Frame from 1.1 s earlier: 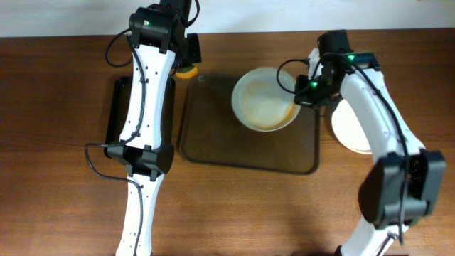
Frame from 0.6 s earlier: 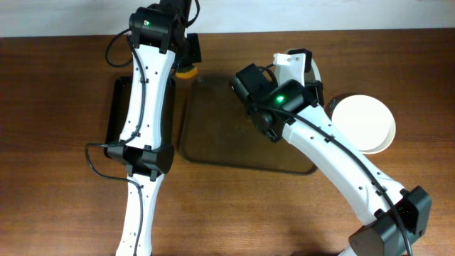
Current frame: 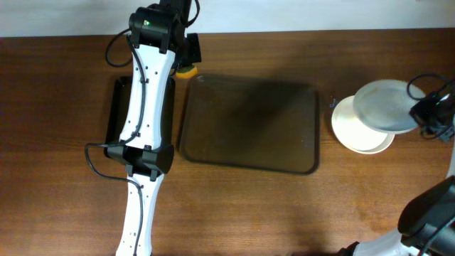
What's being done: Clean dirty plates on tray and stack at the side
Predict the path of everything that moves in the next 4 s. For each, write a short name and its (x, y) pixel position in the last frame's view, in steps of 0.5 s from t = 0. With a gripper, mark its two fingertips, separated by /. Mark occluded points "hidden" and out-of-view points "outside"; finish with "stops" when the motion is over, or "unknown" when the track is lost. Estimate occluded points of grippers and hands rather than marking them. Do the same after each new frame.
white plate: (389, 106) (365, 124) stops
green and yellow sponge: (186, 69) (156, 77) (140, 114) stops
robot's left gripper: (186, 60)/(186, 60) (160, 68)/(160, 68) (123, 83)/(157, 78) (93, 49)/(137, 41) (93, 50)/(137, 41) (93, 49)/(137, 41) (38, 78)/(90, 64) (93, 163)/(134, 157) (102, 167)/(142, 163)
robot's right gripper: (419, 122)/(419, 122) (345, 100)/(364, 110) (344, 91)/(362, 99) (311, 91)/(349, 91) (309, 164)/(345, 152) (306, 166)/(341, 156) stops

